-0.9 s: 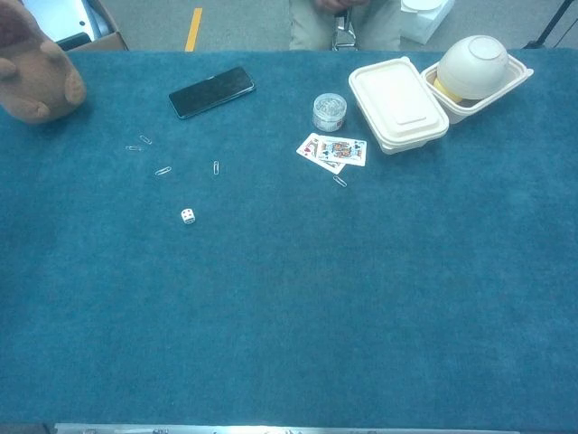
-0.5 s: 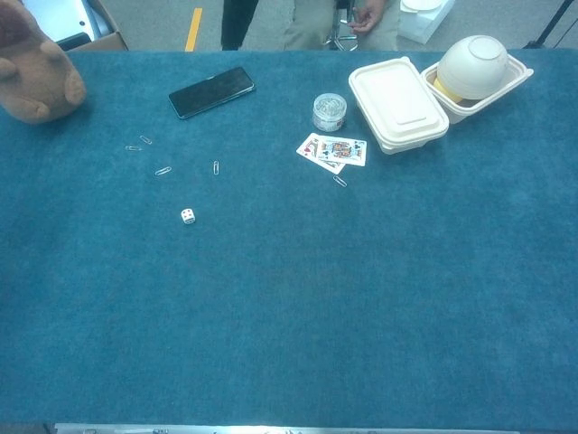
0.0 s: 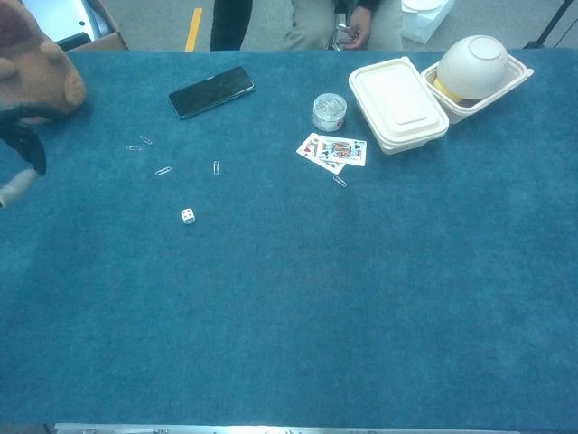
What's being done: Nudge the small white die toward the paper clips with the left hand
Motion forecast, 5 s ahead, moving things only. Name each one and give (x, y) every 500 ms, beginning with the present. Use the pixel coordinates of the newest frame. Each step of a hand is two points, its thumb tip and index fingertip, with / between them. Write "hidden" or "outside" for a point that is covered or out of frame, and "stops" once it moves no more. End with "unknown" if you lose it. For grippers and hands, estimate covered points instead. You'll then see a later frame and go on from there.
small white die: (188, 216) (188, 216) (188, 216) (188, 216) (188, 216) (186, 210) (183, 203) (183, 203) (182, 202) (176, 196) (177, 197)
silver and black robot hand: (34, 171)/(43, 174) (89, 193)/(148, 178) (146, 229)/(199, 218) (163, 237)/(209, 228) (160, 231)/(202, 222) (146, 225)/(191, 219) (143, 218)/(188, 210) (148, 219)/(192, 212) (147, 212)/(190, 206) (142, 201)/(185, 194) (134, 185)/(179, 176)

